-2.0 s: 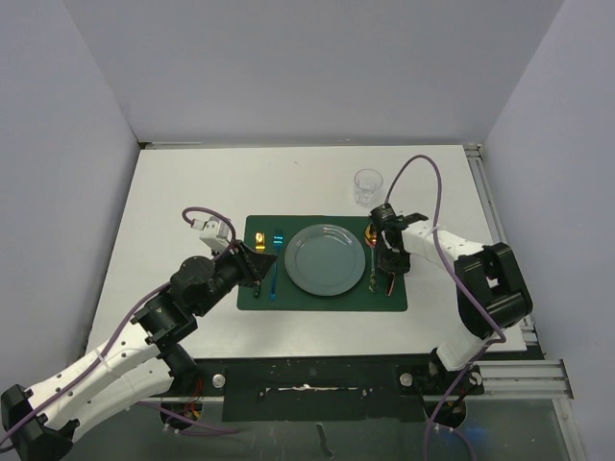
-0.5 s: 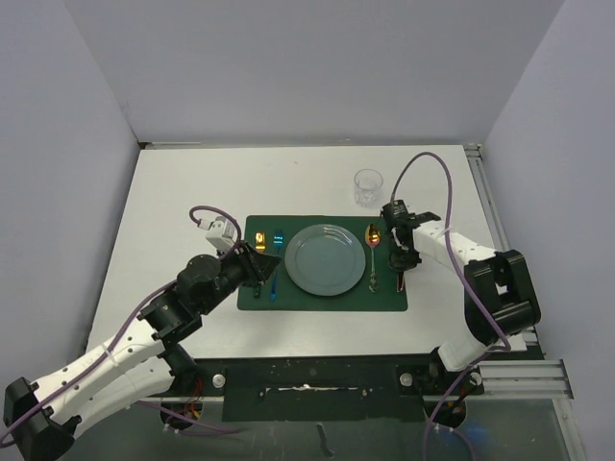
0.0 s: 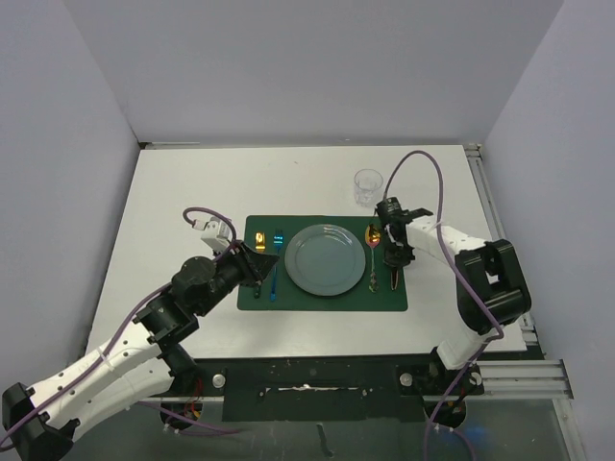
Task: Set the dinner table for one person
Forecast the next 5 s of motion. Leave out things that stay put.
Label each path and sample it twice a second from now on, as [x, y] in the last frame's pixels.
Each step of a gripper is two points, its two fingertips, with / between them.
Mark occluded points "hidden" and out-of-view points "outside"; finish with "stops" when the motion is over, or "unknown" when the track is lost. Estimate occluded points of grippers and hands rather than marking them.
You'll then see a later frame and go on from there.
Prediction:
robot's left gripper: [272, 255]/[277, 255] [270, 255]/[275, 255] [269, 255]/[275, 255] [270, 255]/[275, 255] [275, 258]/[280, 258] [272, 255]/[277, 255] [273, 253]/[279, 253] [268, 250]/[273, 250] [261, 270]/[266, 269] stops
robot's right gripper: [392, 267]/[397, 266] [389, 266]/[394, 265] [387, 266]/[395, 265] [384, 255]/[397, 254] [405, 190]/[438, 194] [392, 246]/[419, 250] [388, 210]/[416, 214] [386, 253]/[412, 258] [385, 251]/[410, 256] [385, 264]/[408, 268] [388, 271]/[405, 273]

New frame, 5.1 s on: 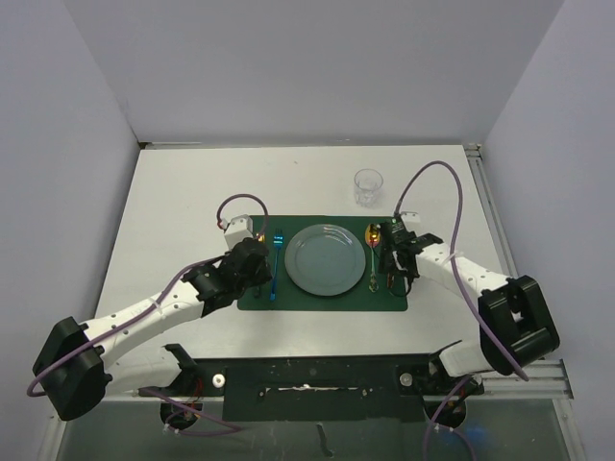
robot's right gripper: [389, 270]/[406, 272] [387, 264]/[396, 264] [389, 262]/[393, 262] [386, 261]/[394, 261] [389, 263]/[398, 263] [390, 263]/[399, 263] [391, 263]/[397, 263] [391, 263]/[397, 263] [391, 264]/[397, 264] [394, 271]/[400, 271] [394, 273]/[400, 273]

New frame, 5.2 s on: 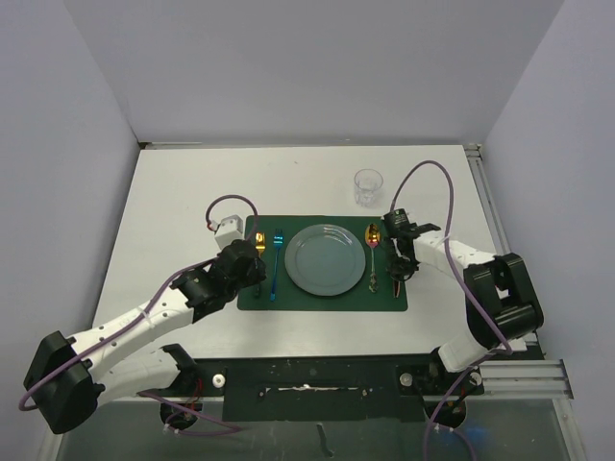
robot's right gripper: [394, 274]/[400, 274] [394, 273]/[400, 273] [393, 271]/[399, 270] [392, 263]/[398, 263] [391, 263]/[397, 263] [389, 266]/[395, 266] [387, 266]/[399, 265] [382, 263]/[397, 263] [382, 220]/[407, 223] [390, 195]/[429, 202] [396, 197]/[435, 203]

